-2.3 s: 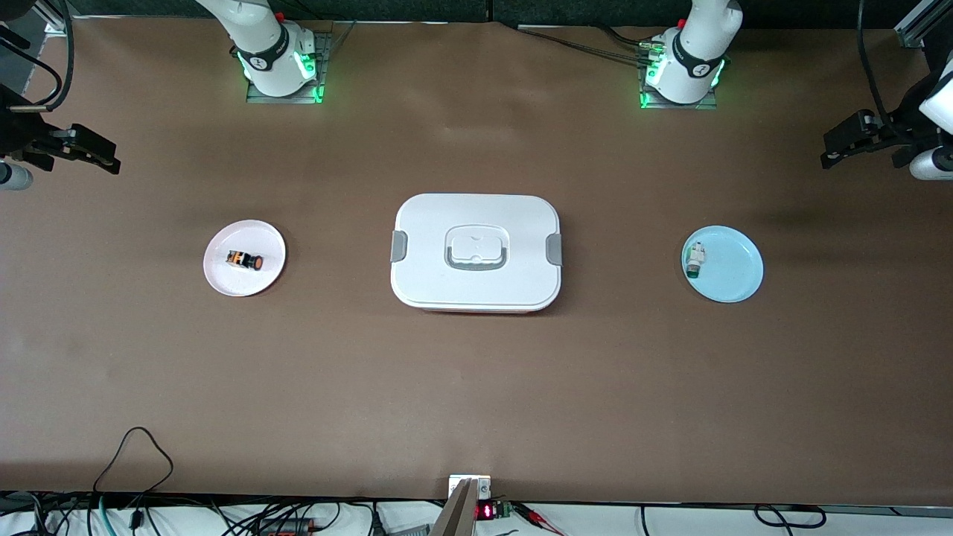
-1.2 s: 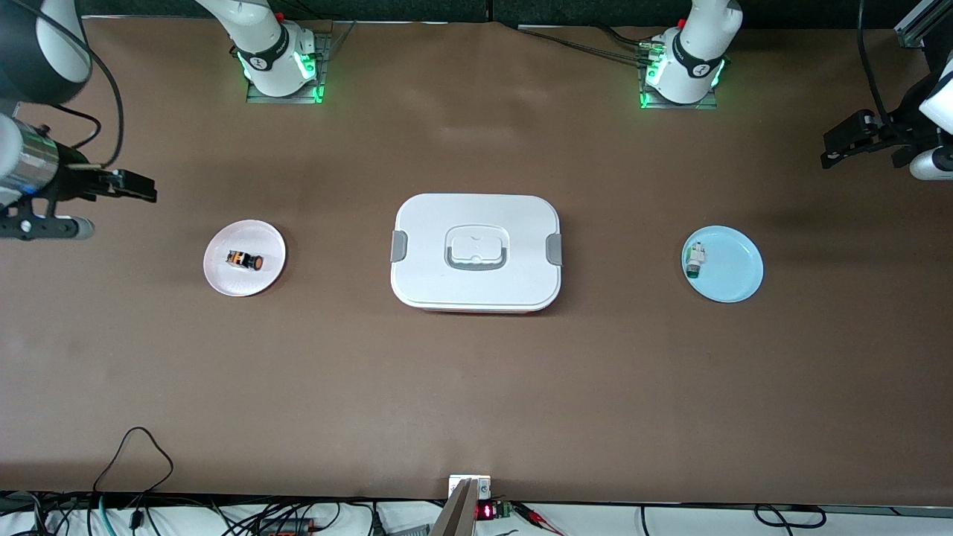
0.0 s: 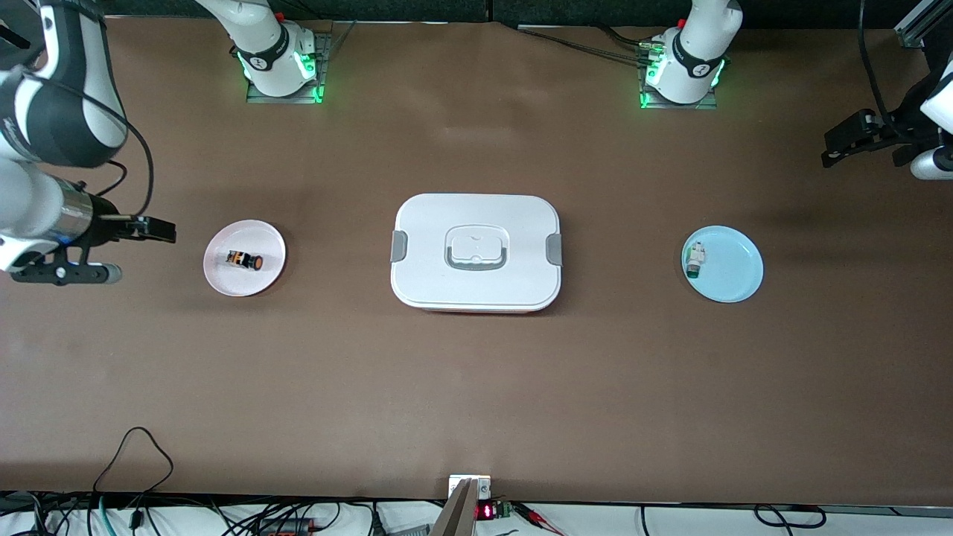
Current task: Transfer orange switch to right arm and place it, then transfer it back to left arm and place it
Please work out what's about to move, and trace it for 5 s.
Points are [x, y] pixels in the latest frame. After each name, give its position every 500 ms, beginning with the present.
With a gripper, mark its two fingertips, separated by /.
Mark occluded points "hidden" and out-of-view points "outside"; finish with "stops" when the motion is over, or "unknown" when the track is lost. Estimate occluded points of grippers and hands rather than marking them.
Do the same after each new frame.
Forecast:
robot's right gripper: [119, 235]/[170, 237] [155, 253]/[200, 255] [176, 264]/[219, 265] [195, 264]/[236, 265] [216, 263]/[254, 265] [222, 260]/[260, 262] [224, 256]/[261, 258] [220, 256]/[257, 259] [223, 258]/[259, 262] [230, 261]/[257, 263] [217, 259]/[247, 257]

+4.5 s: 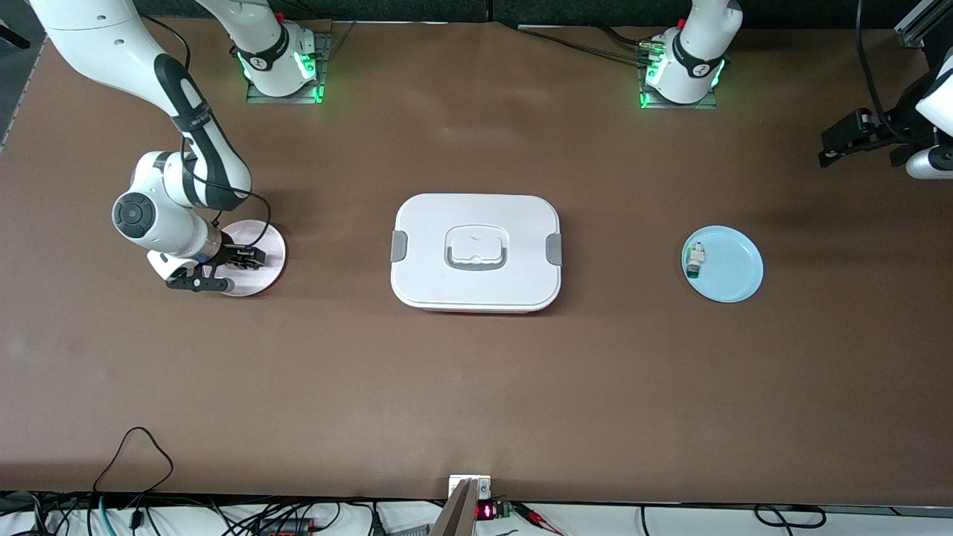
orange and black switch: [244, 261] [238, 254] [216, 239] [202, 226] [250, 209] [299, 193] [343, 183] [371, 195] [396, 211] [442, 213] [476, 210]
robot's left gripper: [822, 161]/[888, 161] [820, 161]/[886, 161] [816, 159]/[882, 160] [823, 157]/[890, 157] [805, 139]/[870, 140] [756, 105]/[818, 104] [692, 99]/[743, 110] [608, 143]/[636, 154] [581, 189]/[582, 182] [513, 214]/[503, 204] [482, 223]/[471, 211]
robot's right gripper: [231, 261]/[258, 263] [215, 258]/[246, 257] [198, 244]/[233, 240] [182, 239]/[221, 229] [189, 239]/[233, 218] [287, 223]/[325, 188] [341, 209]/[364, 162] [376, 224]/[387, 175] [410, 233]/[413, 183] [447, 242]/[449, 193] [494, 231]/[498, 182]

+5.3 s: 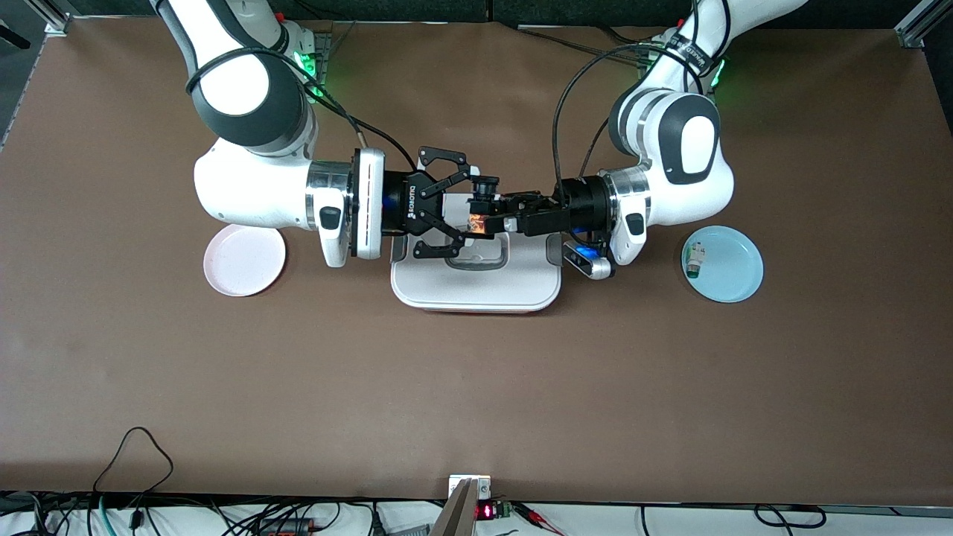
orange and black switch: [481, 210] [482, 210] [486, 211] [491, 212] [504, 204] [578, 205] [667, 232] [730, 258] [745, 269] stops
robot's left gripper: [484, 226]/[473, 213] [478, 228]/[470, 217] [475, 228]/[470, 219] [482, 235]/[478, 228] [485, 214]/[488, 213] [562, 210]/[569, 219] [652, 215]/[656, 230] [727, 245]/[727, 260] [734, 263]/[734, 277] [719, 264]/[719, 277] [727, 267]/[728, 280]
robot's right gripper: [493, 233]/[498, 184] [495, 233]/[499, 184] [494, 234]/[499, 185] [488, 240]/[495, 176] [477, 243]/[486, 179] [370, 263]/[386, 207] [305, 242]/[332, 206] [238, 224]/[280, 214] [127, 211]/[180, 212] [69, 198]/[127, 206] [64, 195]/[122, 199]

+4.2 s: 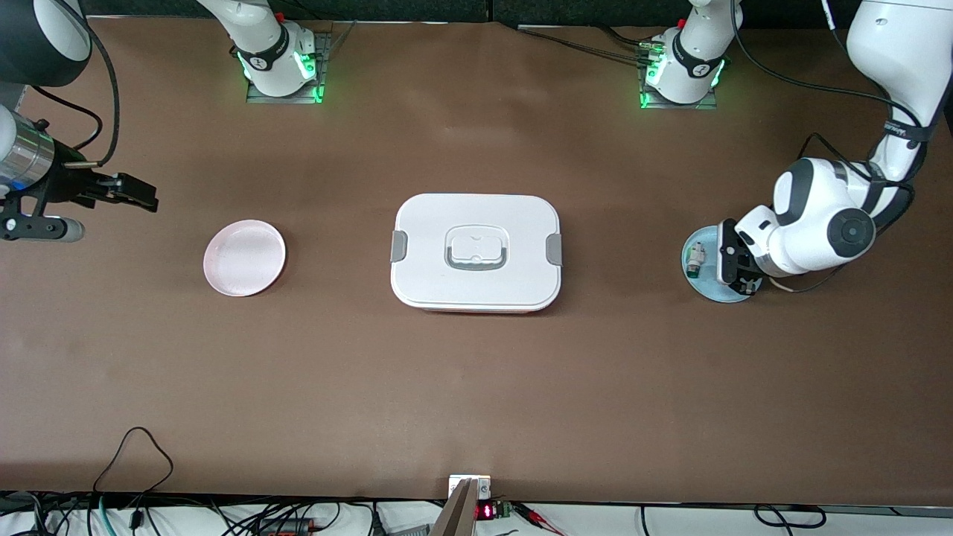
robot's left gripper: [724, 262]/[724, 276] [723, 266]/[723, 279] [727, 267]/[728, 280] [727, 261]/[728, 286] [754, 252]/[765, 292] [786, 226]/[819, 266] [801, 186]/[854, 209] [811, 154]/[871, 170] [802, 153]/[863, 168] [799, 136]/[862, 151] [784, 110]/[847, 126]
robot's right gripper: [96, 203]/[152, 207] [56, 194]/[114, 203] [63, 184]/[121, 189] [46, 181]/[107, 186] [43, 176]/[104, 181] [52, 178]/[112, 181] [56, 178]/[117, 180] [56, 177]/[117, 180] [55, 172]/[116, 175] [58, 173]/[118, 175] [64, 174]/[123, 177]

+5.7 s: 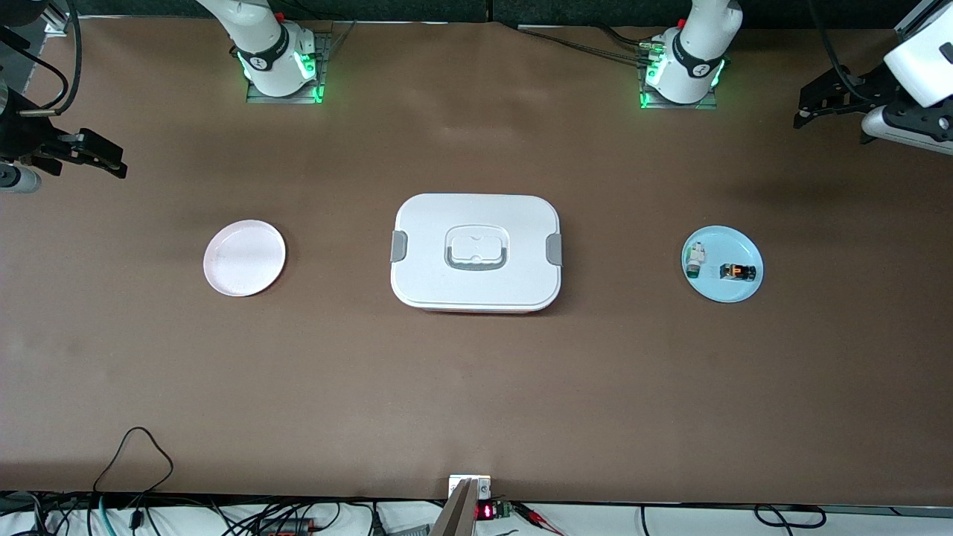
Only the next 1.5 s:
robot's left gripper: [796, 123]/[857, 138] [803, 128]/[865, 142] [803, 143]/[865, 159] [794, 137]/[856, 154]

